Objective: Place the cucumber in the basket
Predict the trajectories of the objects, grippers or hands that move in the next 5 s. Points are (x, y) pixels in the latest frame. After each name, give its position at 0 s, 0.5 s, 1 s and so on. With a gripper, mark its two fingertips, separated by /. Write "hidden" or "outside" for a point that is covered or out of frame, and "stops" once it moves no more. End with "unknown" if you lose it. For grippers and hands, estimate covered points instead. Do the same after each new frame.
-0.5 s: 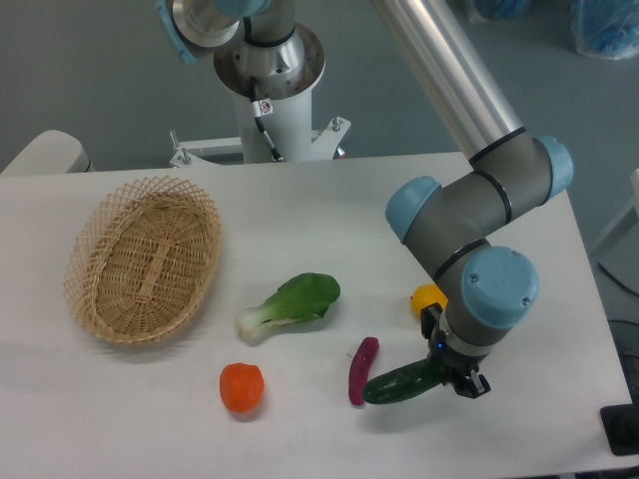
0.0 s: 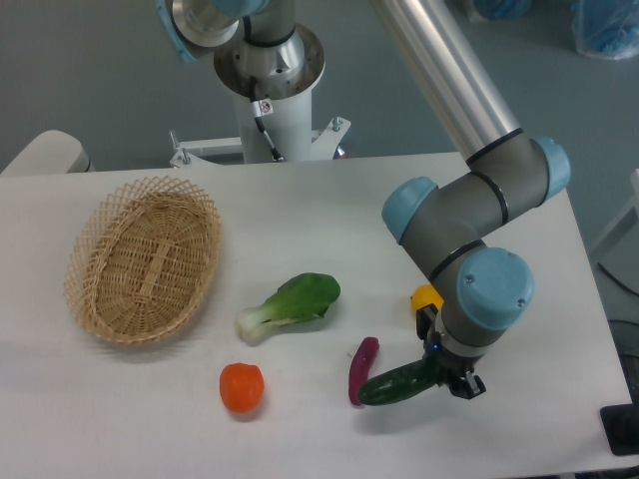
dark green cucumber: (405, 381) (367, 363) (328, 345) (254, 305) (180, 287) (155, 281) (158, 272) stops
gripper: (443, 374)/(441, 371) (421, 378)/(419, 375) (372, 342)/(370, 340) (289, 293)/(288, 292) (204, 272)/(203, 270) (185, 266)/(182, 262) (188, 267)/(168, 237) (195, 281)/(166, 240) (274, 322)/(237, 283) (348, 370)/(307, 330) (419, 400)/(378, 354)

